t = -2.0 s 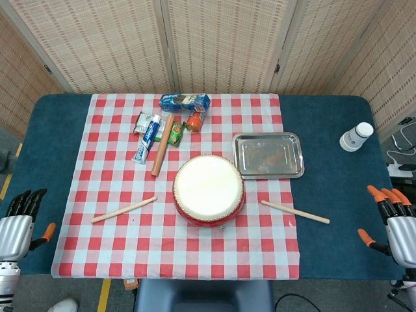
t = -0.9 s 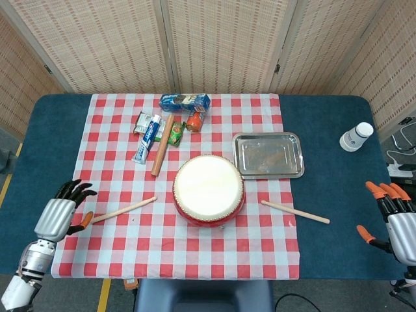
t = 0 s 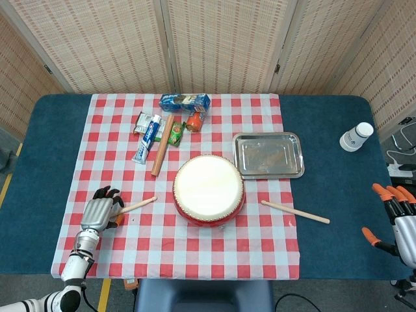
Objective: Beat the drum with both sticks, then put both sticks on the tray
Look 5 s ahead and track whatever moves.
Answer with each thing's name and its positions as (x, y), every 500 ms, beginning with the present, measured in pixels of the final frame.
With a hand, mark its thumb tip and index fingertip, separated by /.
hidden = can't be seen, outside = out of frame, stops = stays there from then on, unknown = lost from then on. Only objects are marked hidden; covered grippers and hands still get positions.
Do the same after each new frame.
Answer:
wooden drumstick: (124, 210) (125, 212) (124, 211) (112, 201) (99, 197) (98, 201) (98, 206) (99, 217) (100, 220) (92, 222) (91, 222)
left robot hand: (123, 214)/(124, 205) (125, 215)/(125, 208) (124, 213)/(124, 206) (113, 205)/(113, 199) (101, 201)/(110, 200) (100, 199)/(112, 202) (101, 200)/(111, 208) (109, 215)/(114, 224) (112, 220)/(116, 229) (115, 222)/(118, 231) (118, 224)/(118, 234)

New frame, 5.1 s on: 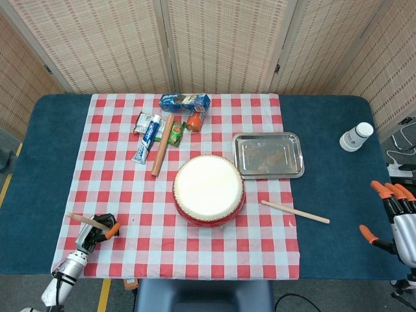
wooden drumstick: (90, 222) (96, 234) (100, 225) (110, 223) (107, 228) (98, 222) (94, 223) (92, 222) (89, 221) stops
wooden drumstick: (296, 212) (296, 212) (296, 212) (296, 212) (296, 212) (296, 212) (296, 212) (296, 212) (294, 208) (293, 200) (293, 194)
left robot hand: (119, 224)/(118, 234) (127, 228)/(114, 235) (122, 223)/(110, 235) (123, 222)/(111, 234) (115, 231)/(107, 234) (96, 213)/(89, 224) (94, 214)/(86, 226) (93, 213)/(85, 225) stops
right robot hand: (361, 226)/(372, 182) (361, 226)/(373, 182) (362, 226)/(374, 182) (362, 226)/(374, 183) (359, 230)/(367, 189) (321, 218)/(319, 198) (290, 214)/(290, 196) (282, 212)/(280, 200) (280, 210)/(278, 201) (288, 201)/(287, 191) (295, 192)/(289, 183)

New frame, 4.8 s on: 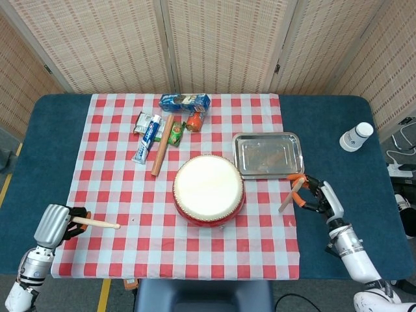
wooden drumstick: (86, 221) (88, 222) (90, 223) (91, 224) (93, 225) (93, 226) (92, 225) (92, 224) (97, 216) (115, 198) (139, 185)
wooden drumstick: (292, 194) (295, 193) (296, 191) (310, 196) (313, 202) (314, 211) (303, 204) (301, 197) (298, 187) (281, 177) (264, 173)
left robot hand: (90, 213)/(81, 224) (92, 213)/(83, 225) (93, 215)/(85, 226) (94, 216)/(86, 227) (96, 217)/(88, 228) (97, 218)/(89, 228) (96, 218)/(89, 228) (96, 217)/(88, 226) (100, 207)/(92, 218) (115, 190)/(107, 199) (136, 180)/(129, 187)
right robot hand: (293, 194)/(291, 185) (298, 190)/(286, 180) (301, 189)/(285, 181) (305, 193)/(293, 193) (300, 204)/(297, 201) (291, 212)/(296, 210) (286, 213)/(299, 216) (286, 209)/(302, 214) (285, 200)/(303, 204) (278, 191)/(293, 190) (272, 183)/(282, 183)

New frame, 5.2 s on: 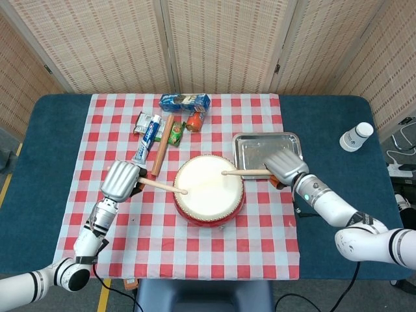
wooden drumstick: (150, 182) (153, 178) (155, 179) (157, 183) (153, 179) (154, 181) (155, 182) (139, 174) (123, 171) (117, 166) (115, 165)
wooden drumstick: (261, 172) (259, 185) (255, 182) (252, 174) (248, 175) (252, 177) (250, 174) (260, 169) (278, 154) (270, 158) (271, 164)
left robot hand: (145, 179)/(140, 184) (148, 177)/(144, 181) (152, 177)/(148, 182) (154, 180)/(149, 186) (150, 177)/(145, 182) (151, 178)/(146, 184) (152, 180)/(146, 185) (137, 173)/(131, 178) (121, 170)/(114, 177) (114, 166)/(107, 172) (112, 165)/(105, 171)
right robot hand: (270, 178)/(279, 182) (266, 189)/(275, 191) (263, 186)/(272, 189) (259, 179)/(268, 182) (256, 179)/(265, 183) (260, 182)/(269, 184) (257, 179)/(267, 182) (267, 173)/(276, 176) (286, 160)/(292, 161) (279, 163)/(282, 159) (280, 163)/(273, 143)

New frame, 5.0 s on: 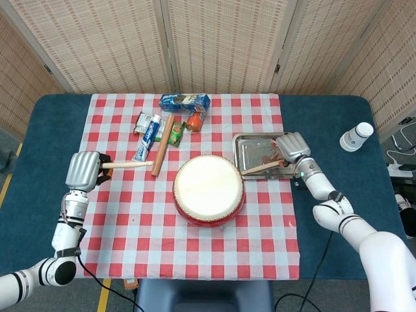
wooden drumstick: (115, 165) (121, 168) (138, 173) (154, 175) (166, 178) (172, 178) (175, 178) (175, 178) stops
left robot hand: (112, 165)/(105, 171) (119, 166)/(112, 173) (136, 169)/(129, 177) (152, 172)/(146, 178) (164, 176)/(159, 181) (169, 176)/(164, 181) (172, 176)/(167, 180) (172, 176)/(169, 177) (173, 177)/(170, 168) (173, 178)/(172, 158) (174, 177)/(175, 154)
right robot hand: (280, 163)/(273, 143) (277, 163)/(269, 137) (261, 170)/(256, 147) (233, 180)/(230, 159) (203, 190)/(200, 171) (192, 189)/(191, 175) (188, 187)/(189, 176) (186, 186)/(188, 177) (186, 185)/(189, 177) (187, 184)/(189, 176) (189, 182)/(191, 175)

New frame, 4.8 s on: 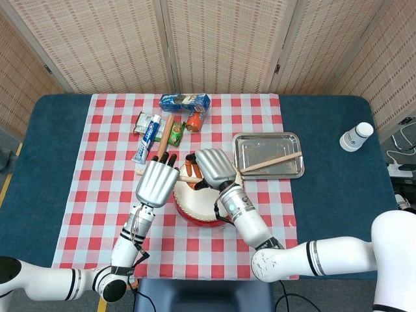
wooden drumstick: (179, 178) (177, 180) (183, 176) (194, 175) (206, 170) (243, 160) (267, 159) (277, 159) (275, 151) (273, 141) (273, 141)
left robot hand: (174, 177)/(175, 155) (174, 176)/(176, 152) (169, 172)/(172, 146) (164, 168)/(165, 133) (157, 166)/(162, 131) (135, 160)/(135, 124) (120, 158)/(118, 121) (112, 157)/(109, 121) (108, 157)/(104, 120) (104, 156)/(99, 120) (89, 161)/(81, 124)
right robot hand: (188, 183)/(190, 175) (190, 182)/(192, 175) (196, 179)/(198, 173) (208, 178)/(211, 172) (218, 174)/(222, 167) (255, 165)/(258, 158) (278, 163)/(280, 156) (287, 162)/(288, 154) (283, 160)/(283, 144) (282, 154)/(279, 131) (305, 163)/(304, 130)

